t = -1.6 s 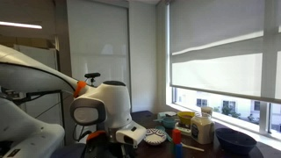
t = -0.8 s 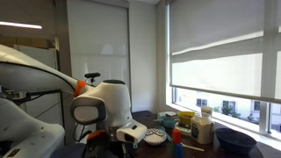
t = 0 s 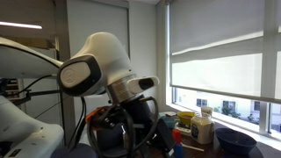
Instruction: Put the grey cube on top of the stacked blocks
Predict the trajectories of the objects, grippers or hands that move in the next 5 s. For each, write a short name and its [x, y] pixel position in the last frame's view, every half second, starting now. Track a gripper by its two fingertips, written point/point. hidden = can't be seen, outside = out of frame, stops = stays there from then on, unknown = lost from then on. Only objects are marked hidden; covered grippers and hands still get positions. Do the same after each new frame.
gripper: outside [192, 153]/[166, 148] [194, 154]/[167, 150] [206, 150]/[180, 151] [204, 151]/[181, 151] [202, 154]/[180, 154] [202, 156]/[180, 155] outside outside outside outside

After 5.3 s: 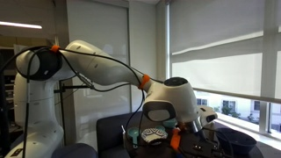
grey cube: hidden [191, 131] [177, 127] [174, 124] [169, 125] [167, 126] [170, 128] [173, 127] [176, 127] stops
gripper: outside/[199, 156] [197, 132]/[189, 131] [175, 121]/[169, 122] [176, 123]/[170, 124] [170, 123]/[165, 124] [168, 125]/[162, 126] [171, 127]/[165, 128] [175, 124]/[170, 125] [177, 125]/[172, 126] stops

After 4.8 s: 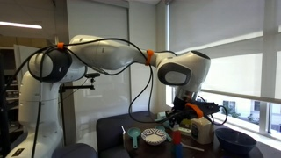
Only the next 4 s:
gripper: [177, 126]/[172, 127] [178, 126]/[173, 128] [179, 127]/[174, 128] [179, 126]/[173, 128] [179, 127]/[173, 128] [180, 127]/[175, 128] [180, 127]/[175, 128] [182, 126]/[172, 128] [185, 119]/[170, 122]

